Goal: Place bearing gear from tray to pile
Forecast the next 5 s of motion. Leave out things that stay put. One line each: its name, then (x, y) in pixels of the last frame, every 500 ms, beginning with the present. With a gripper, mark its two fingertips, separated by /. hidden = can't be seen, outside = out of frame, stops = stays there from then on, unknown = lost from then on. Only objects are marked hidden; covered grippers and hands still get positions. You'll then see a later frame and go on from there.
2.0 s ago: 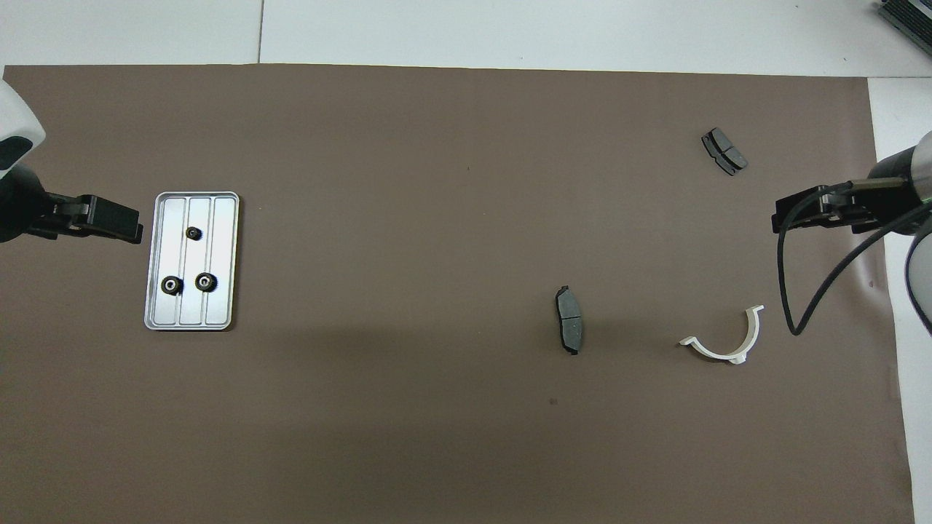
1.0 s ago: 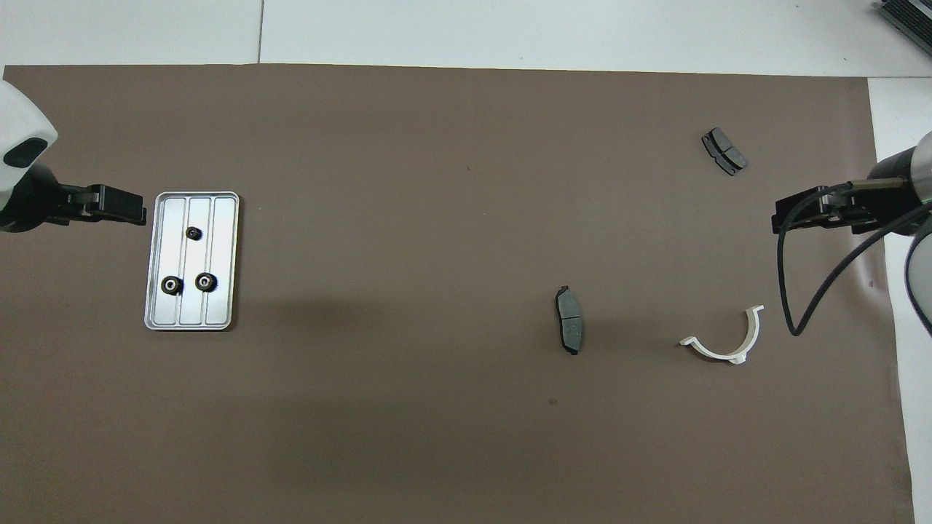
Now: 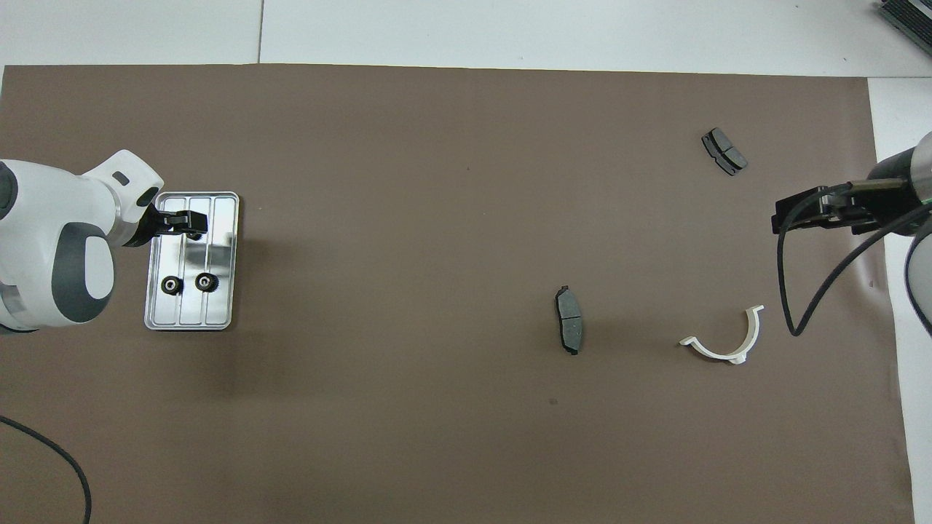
small black bearing gear: (194, 233) (194, 233) (193, 232) (198, 226) (269, 211) (418, 236) hidden (446, 250) stops
robot's left gripper: (200, 225)/(155, 229) (195, 227)/(167, 229) (192, 228)/(177, 230) (191, 223)/(178, 224) (275, 209)/(261, 211) (426, 241)/(414, 245) (452, 239)/(430, 247) (370, 199)/(324, 229) (212, 213)/(161, 241) (205, 262)/(172, 282) (210, 267)/(183, 286)

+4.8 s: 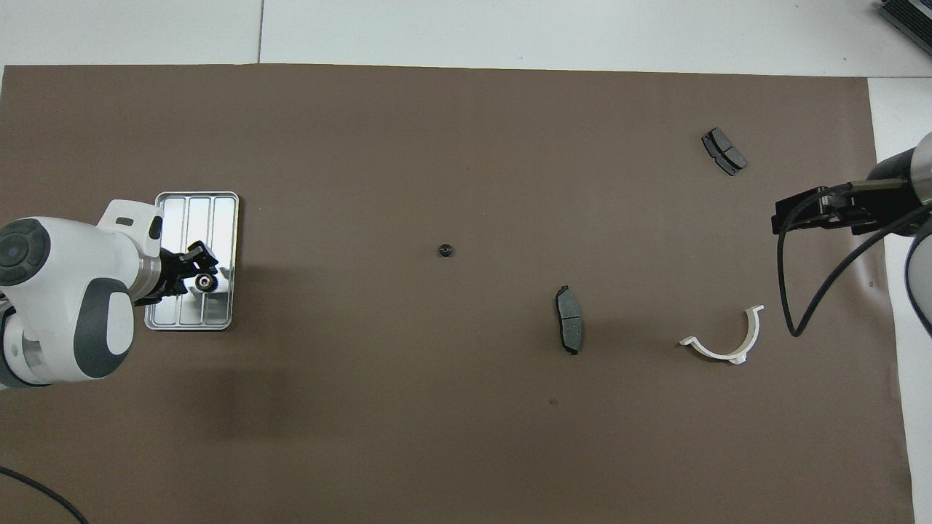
black bearing gear with silver centre: (207, 282) (207, 282) (207, 282) (198, 270) (187, 255) (182, 243) (187, 243) (189, 244) (189, 245) (193, 241) (203, 233)
robot's left gripper: (210, 267)/(182, 286) (212, 268)/(187, 285) (213, 267)/(190, 284) (210, 269)/(194, 280) (191, 243)/(173, 254) (191, 234)/(170, 244) (195, 233)/(174, 243) (197, 233)/(175, 243) (197, 234)/(176, 243) (198, 233)/(176, 243) (210, 223)/(189, 232)
robot's right gripper: (853, 224)/(778, 224) (857, 224)/(781, 224) (848, 210)/(771, 213) (706, 197)/(634, 201) (559, 200)/(500, 200) (499, 221)/(448, 216) (482, 226)/(432, 221) (479, 239)/(430, 234) (463, 247)/(438, 245) (456, 246)/(443, 245) (466, 234)/(453, 233)

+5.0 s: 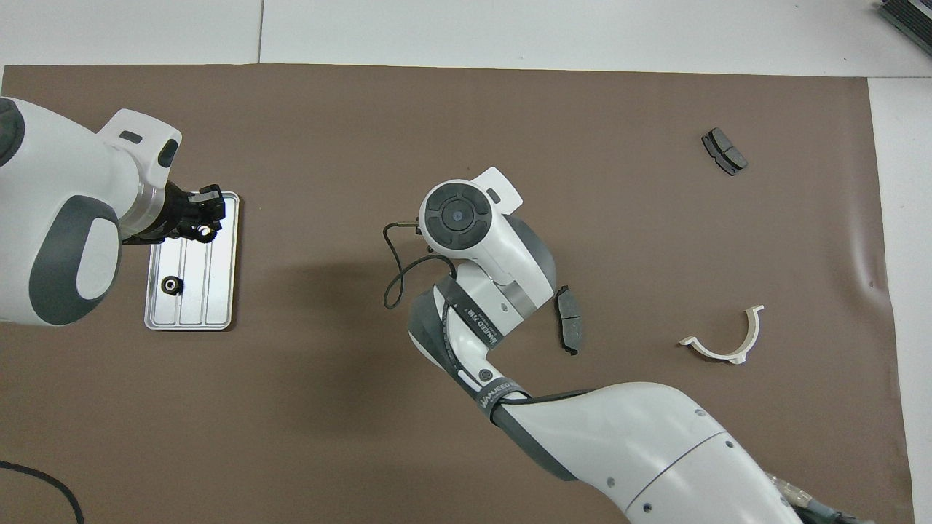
black bearing gear with silver centre: (205, 231) (329, 230) (437, 234) (468, 238) (469, 239) (469, 239) (469, 239) hidden hidden hidden hidden
robot's left gripper: (213, 222)/(191, 231) (333, 213)/(313, 221) (455, 224)/(438, 233) (474, 226)/(458, 235) (461, 207)/(424, 234) (293, 190)/(249, 229) (183, 231)/(138, 265) (182, 263)/(149, 289) (183, 271)/(153, 294) (182, 271)/(159, 288) (178, 269)/(157, 284)
robot's right gripper: (469, 231)/(456, 230) (587, 168)/(574, 168) (704, 167)/(691, 166) (740, 173)/(723, 170) (728, 169)/(686, 162) (605, 166)/(564, 161) (519, 211)/(479, 207) (489, 239)/(450, 237) (485, 241)/(463, 241) (496, 234)/(478, 233) (610, 179)/(592, 179)

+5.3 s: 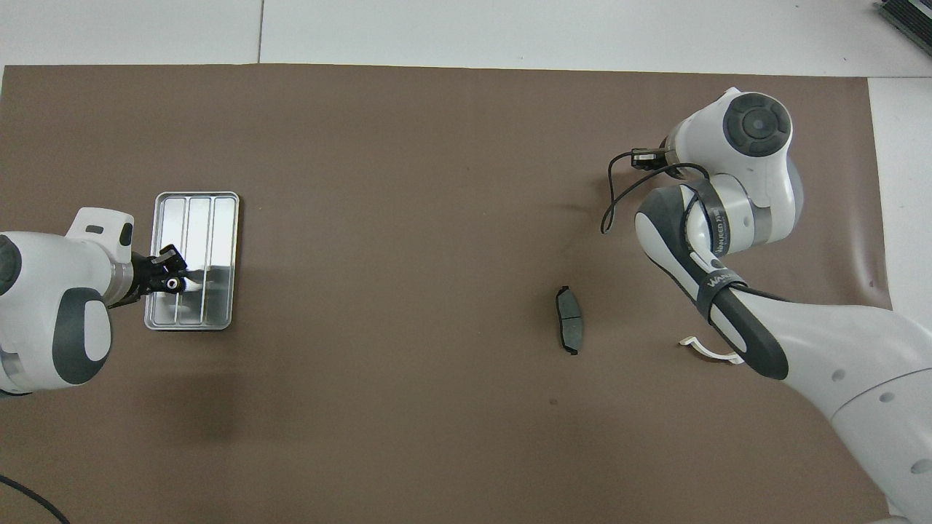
black bearing gear with silver centre: (173, 284) (171, 272) (226, 229) (345, 237) hidden (462, 246) (462, 246) hidden hidden hidden hidden
robot's left gripper: (178, 269)/(158, 283) (173, 259)/(157, 270) (232, 217)/(212, 225) (444, 240)/(427, 248) (469, 228)/(453, 236) (452, 205)/(408, 229) (315, 193)/(257, 209) (226, 223)/(161, 221) (174, 235)/(100, 230) (149, 231)/(76, 233) (147, 243)/(72, 243)
robot's right gripper: (670, 163)/(651, 163) (686, 160)/(651, 160) (681, 159)/(638, 159) (618, 165)/(574, 165) (594, 173)/(550, 173) (583, 180)/(540, 179) (503, 217)/(461, 219) (487, 248)/(451, 251) (482, 250)/(454, 253) (481, 247)/(464, 248) (534, 207)/(517, 208)

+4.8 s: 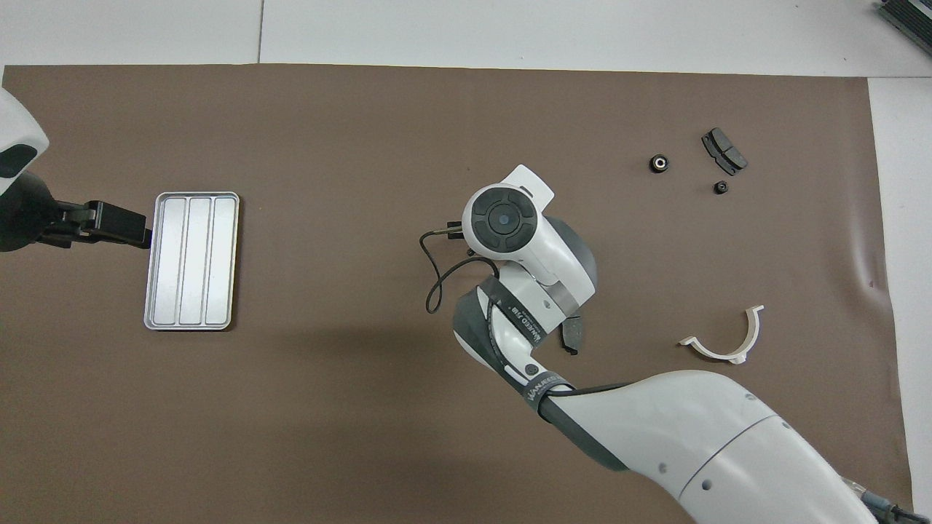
robot's left gripper: (142, 238)/(66, 238) (145, 244)/(70, 245) (131, 248)/(53, 247) stops
robot's right gripper: (501, 228)/(483, 229) (616, 185)/(598, 186) (691, 201)/(672, 201) (708, 224)/(675, 222) (746, 220)/(690, 214) (852, 224)/(783, 222) (929, 228)/(852, 224) (931, 218)/(854, 213) outside/(870, 216) outside/(858, 221) (898, 236)/(823, 237)

